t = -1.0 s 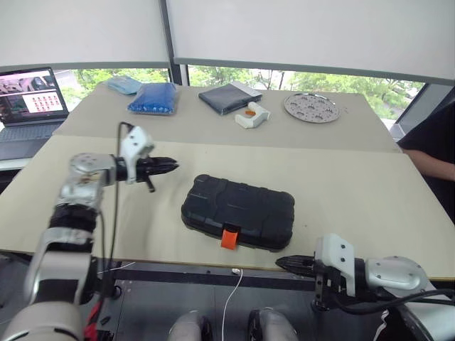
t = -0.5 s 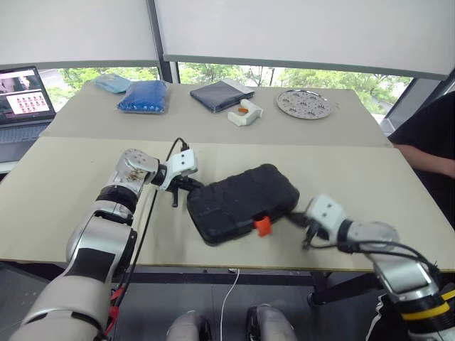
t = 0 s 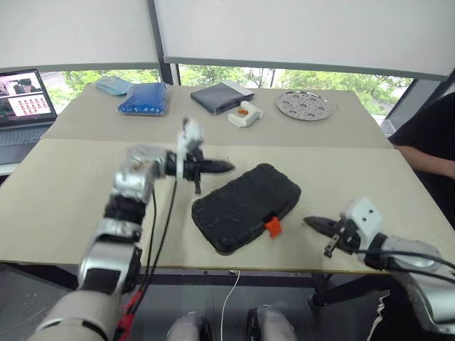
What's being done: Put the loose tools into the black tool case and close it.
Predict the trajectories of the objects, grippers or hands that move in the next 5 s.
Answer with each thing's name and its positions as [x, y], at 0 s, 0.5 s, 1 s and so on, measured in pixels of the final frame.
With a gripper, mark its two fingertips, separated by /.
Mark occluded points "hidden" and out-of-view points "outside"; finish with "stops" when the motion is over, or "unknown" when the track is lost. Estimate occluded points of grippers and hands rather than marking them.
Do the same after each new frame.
left gripper: [234, 166]/[234, 168] [241, 182]/[241, 184] [246, 192]/[246, 194] [247, 193]/[247, 196] [247, 194]/[246, 197] [250, 196]/[249, 198] [252, 197]/[251, 199] [252, 197]/[251, 200] [251, 201]/[251, 204] [250, 205]/[248, 208] [249, 204]/[247, 207]
right gripper: [304, 218]/[304, 220] [283, 223]/[282, 226] [269, 226]/[269, 228] [271, 218]/[270, 220] [279, 235]/[279, 237] [277, 232]/[276, 235] [281, 231]/[281, 234] [272, 241]/[272, 243] [268, 227]/[268, 230] [272, 225]/[272, 227] [264, 223]/[263, 226]

